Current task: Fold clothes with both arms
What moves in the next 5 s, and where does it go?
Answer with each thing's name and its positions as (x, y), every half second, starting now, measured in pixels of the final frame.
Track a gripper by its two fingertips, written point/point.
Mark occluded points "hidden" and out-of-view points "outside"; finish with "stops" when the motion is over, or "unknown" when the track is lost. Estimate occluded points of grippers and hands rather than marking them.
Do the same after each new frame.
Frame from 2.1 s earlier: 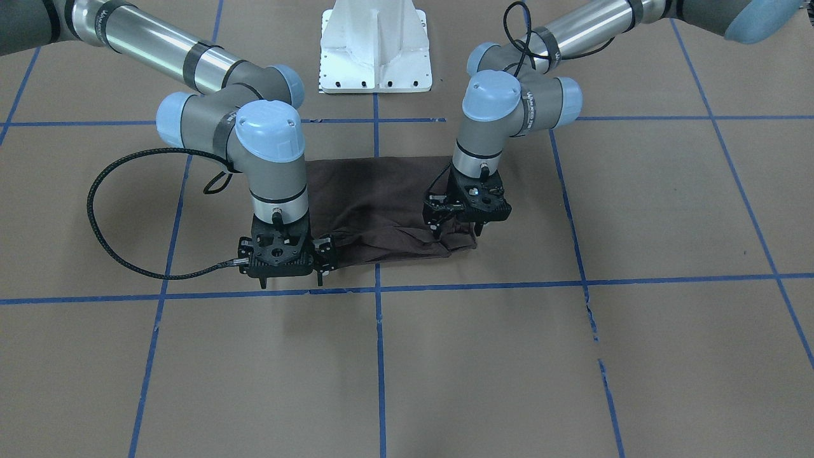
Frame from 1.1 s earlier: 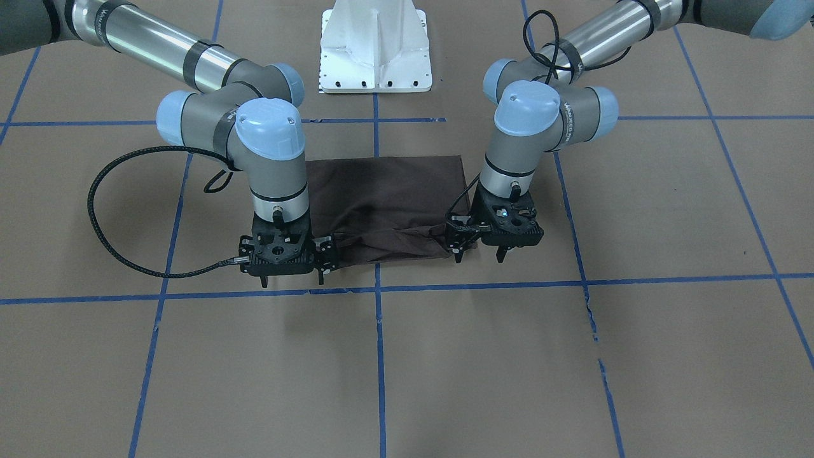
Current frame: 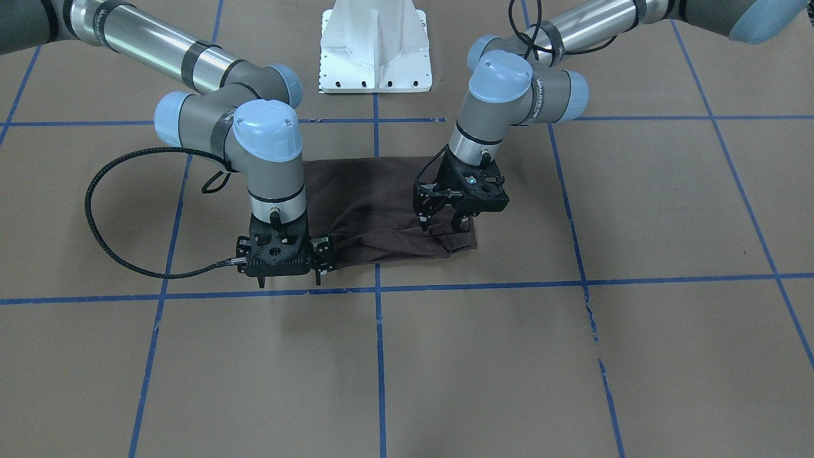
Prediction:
robot's left gripper: (453, 229)/(425, 228) (452, 232)/(424, 232) (443, 228)/(415, 226) (432, 226)/(421, 226) (427, 226)/(427, 226) (442, 248)/(442, 248) (445, 271)/(445, 271) (472, 263)/(440, 260) (503, 252)/(458, 244) stops
robot's right gripper: (315, 281)/(265, 284) (315, 282)/(264, 284) (315, 282)/(264, 284) (315, 281)/(264, 284) (315, 282)/(264, 284) (314, 282)/(264, 284) (315, 282)/(264, 284) (329, 274)/(279, 274) (354, 259)/(310, 258) (354, 267)/(317, 265) (350, 274)/(320, 272)

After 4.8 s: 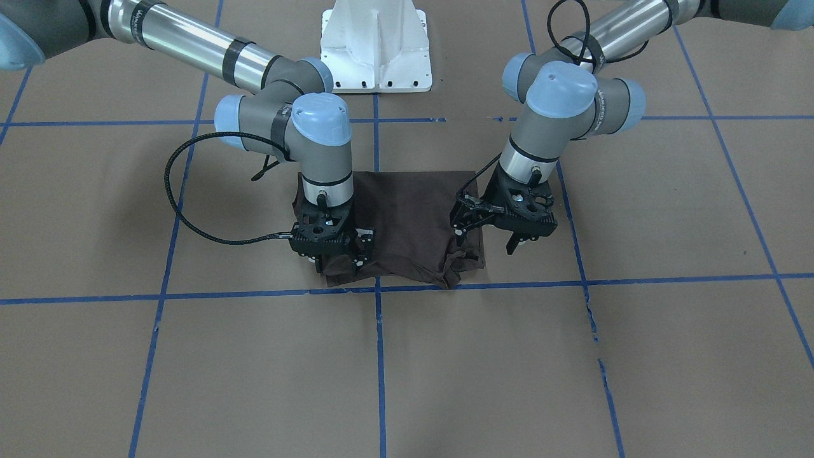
robot's left gripper: (507, 252)/(461, 244) (506, 252)/(461, 244) (506, 251)/(461, 244) (506, 251)/(461, 244) (506, 251)/(460, 243) (515, 236)/(469, 228) (592, 177)/(543, 167) (760, 162)/(703, 155) outside outside outside
robot's right gripper: (353, 272)/(320, 269) (347, 276)/(320, 274) (334, 277)/(329, 276) (321, 284)/(321, 284) (316, 289)/(316, 289) (316, 282)/(291, 281) (213, 250)/(154, 255) (32, 231)/outside outside outside outside

